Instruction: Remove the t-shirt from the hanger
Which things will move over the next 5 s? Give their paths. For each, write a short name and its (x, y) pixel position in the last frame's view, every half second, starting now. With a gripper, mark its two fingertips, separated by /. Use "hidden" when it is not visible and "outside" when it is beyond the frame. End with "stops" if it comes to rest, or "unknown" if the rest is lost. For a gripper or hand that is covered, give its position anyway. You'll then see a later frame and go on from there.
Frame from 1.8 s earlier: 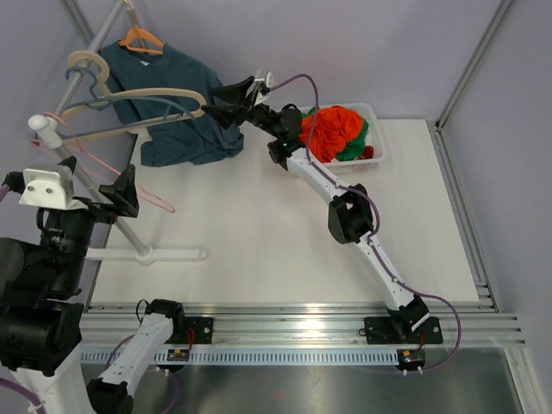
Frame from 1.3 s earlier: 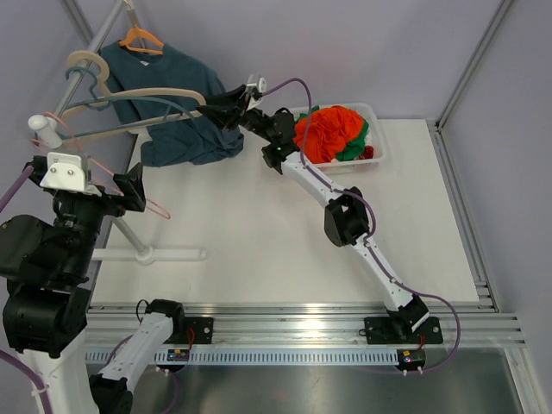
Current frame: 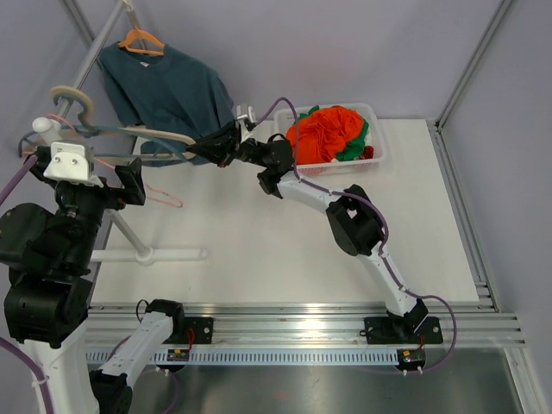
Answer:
teal t-shirt: (170, 105) (170, 105) (170, 105) (170, 105) (170, 105) (170, 105) (170, 105) (172, 106) (174, 106) (177, 107) (175, 115)
beige hanger: (114, 138) (108, 146) (106, 156) (105, 163) (106, 161) stops
blue hanger: (103, 143) (99, 153) (99, 163) (100, 170) (100, 167) (102, 163) stops
robot's left gripper: (88, 150)/(140, 156) (100, 142)/(149, 148) (108, 133)/(155, 138) (127, 108)/(170, 113) (190, 87)/(228, 96) (215, 80)/(248, 88) (210, 80)/(241, 85) (214, 90)/(241, 93) (217, 91)/(218, 91) (217, 94)/(217, 94) (198, 97)/(198, 97)
robot's right gripper: (185, 148)/(185, 148) (176, 170)/(176, 170) (172, 206)/(172, 185) (181, 209)/(184, 174) (222, 192)/(236, 164) (259, 180)/(285, 158) (272, 181)/(300, 159) (274, 182)/(302, 160) (275, 183)/(303, 160) (274, 184)/(301, 161) (291, 165)/(323, 141)

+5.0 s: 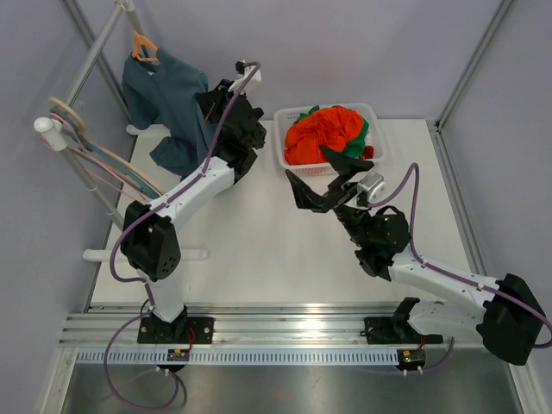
teal t-shirt: (175, 115) (176, 124) (178, 136) (179, 149) (175, 158) (170, 166) (165, 175) stops
orange hanger: (153, 59) (149, 63) (146, 68) (141, 75) (135, 83) (128, 91) (122, 99) stops
robot's left gripper: (198, 96)/(199, 96) (183, 96)/(183, 96) (165, 93)/(165, 93) (146, 87)/(146, 87) (124, 86)/(125, 86) (169, 89)/(192, 93) (149, 71)/(191, 71) (152, 75)/(184, 63) (129, 86)/(158, 67) (122, 95)/(146, 77) (128, 97)/(138, 90)
robot's right gripper: (289, 168)/(320, 144) (306, 108)/(340, 94) (293, 116)/(322, 104) (289, 121)/(317, 108) (287, 123)/(314, 109) (287, 123)/(314, 110) (285, 126)/(311, 111) (284, 130)/(310, 115) (283, 140)/(307, 124) (284, 145)/(307, 130) (290, 151)/(313, 134)

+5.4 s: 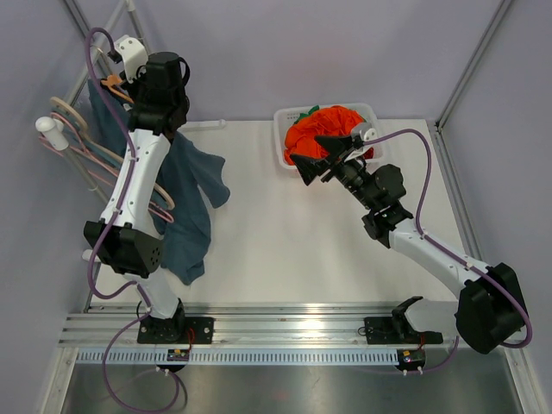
teal t-shirt: (167, 178) (160, 172) (165, 165) (198, 183) (203, 198) (213, 216) (219, 217) (219, 216) (217, 217) (216, 221) (216, 227)
orange hanger: (123, 96) (118, 87) (136, 79) (184, 100) (215, 141) (228, 174) (233, 179) (235, 177) (238, 177) (241, 182) (247, 191)
robot's left gripper: (133, 94)/(133, 94) (125, 84)/(125, 84) (140, 69)/(140, 69) (190, 99)/(190, 99) (213, 148)/(213, 148) (220, 181)/(220, 181) (225, 184)/(225, 184) (224, 184)/(224, 184) (227, 189)/(227, 189) (226, 194)/(226, 194) (233, 202)/(233, 202)
robot's right gripper: (292, 153)/(315, 136) (292, 153)/(315, 136) (292, 154)/(315, 137) (299, 152)/(324, 137) (296, 158)/(320, 141) (270, 160)/(284, 149) (251, 161)/(263, 150) (254, 162)/(263, 154) (264, 154)/(264, 154) (275, 152)/(283, 148) (284, 168)/(301, 151)

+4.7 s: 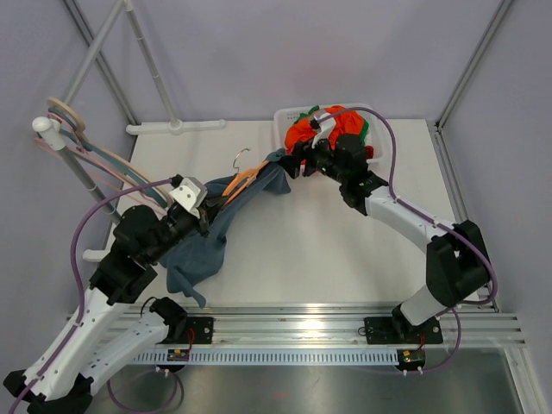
teal t-shirt: (216, 223) (216, 230) (216, 233) (216, 236) (226, 238) (234, 240) (233, 244) (230, 243) (233, 229) (236, 222) (238, 220)
orange hanger: (241, 184) (251, 195) (253, 203) (261, 214) (262, 223) (262, 232) (260, 236) (256, 228) (252, 201) (253, 188) (254, 184)
robot's left gripper: (228, 196)/(228, 196) (237, 205)/(237, 205) (242, 207)/(242, 207) (245, 219)/(245, 219) (246, 228)/(246, 229) (246, 215)/(253, 240) (254, 226)/(256, 231) (257, 224)/(257, 224) (249, 192)/(249, 193) (251, 177)/(251, 177) (251, 175)/(251, 176)
robot's right gripper: (278, 160)/(294, 150) (285, 171)/(300, 152) (273, 178)/(283, 158) (274, 211)/(274, 185) (271, 219)/(271, 219) (266, 224)/(266, 224) (260, 229)/(260, 229) (260, 234)/(253, 205) (262, 226)/(265, 195) (240, 232)/(244, 204) (228, 218)/(228, 218)

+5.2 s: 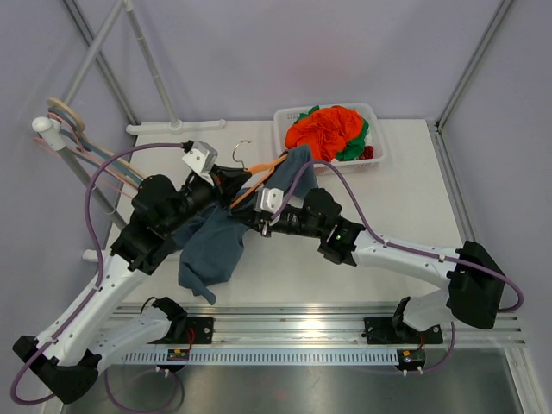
teal t-shirt: (238, 219) (253, 170) (246, 216) (244, 238) (244, 239) (244, 239) (245, 238) (244, 236) (257, 225) (255, 233) (252, 236)
orange hanger: (254, 183) (254, 117) (250, 164) (257, 194) (258, 198) (258, 199) (259, 196) (255, 193) (256, 151) (255, 141) (252, 141)
robot's left gripper: (250, 171)/(250, 171) (236, 111)/(236, 111) (244, 158)/(244, 158) (255, 186)/(255, 186) (254, 189)/(254, 189) (252, 190)/(253, 190) (249, 188)/(249, 188) (243, 191)/(243, 191) (230, 173)/(230, 173) (231, 155)/(231, 155) (229, 154)/(229, 155)
robot's right gripper: (228, 215)/(228, 215) (234, 131)/(234, 131) (255, 160)/(255, 160) (276, 185)/(291, 173) (280, 178)/(299, 166) (285, 176)/(285, 176) (310, 167)/(310, 167) (310, 165)/(310, 165) (299, 173)/(299, 173) (287, 208)/(295, 186) (257, 236)/(261, 211)

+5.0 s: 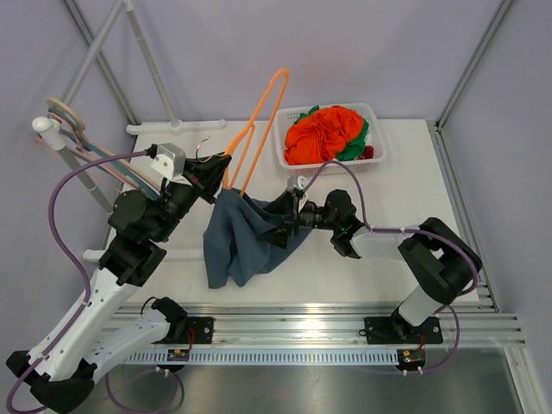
teal t-shirt: (252, 236) (250, 240) (248, 241) (260, 239) (267, 239) (264, 231) (277, 203) (295, 168) (311, 136) (317, 133) (317, 134)
orange hanger: (253, 141) (244, 143) (239, 145) (224, 135) (217, 130) (223, 142) (227, 146) (232, 150) (237, 153) (239, 157) (241, 160)
robot's left gripper: (229, 154)/(229, 155) (224, 153)/(224, 153) (221, 154)/(222, 154) (206, 149)/(207, 149) (198, 148)/(198, 148) (208, 156)/(208, 156) (213, 158)/(213, 158) (220, 159)/(220, 159) (223, 160)/(223, 160) (227, 162)/(227, 162) (229, 163)/(230, 163)
robot's right gripper: (257, 236)/(261, 211) (220, 266)/(226, 238) (217, 247)/(222, 239) (247, 244)/(249, 242) (270, 231)/(297, 222) (269, 239)/(294, 234) (310, 231)/(313, 231) (339, 103)/(344, 103) (324, 128)/(327, 128) (319, 140)/(326, 142) (318, 129)/(339, 131)

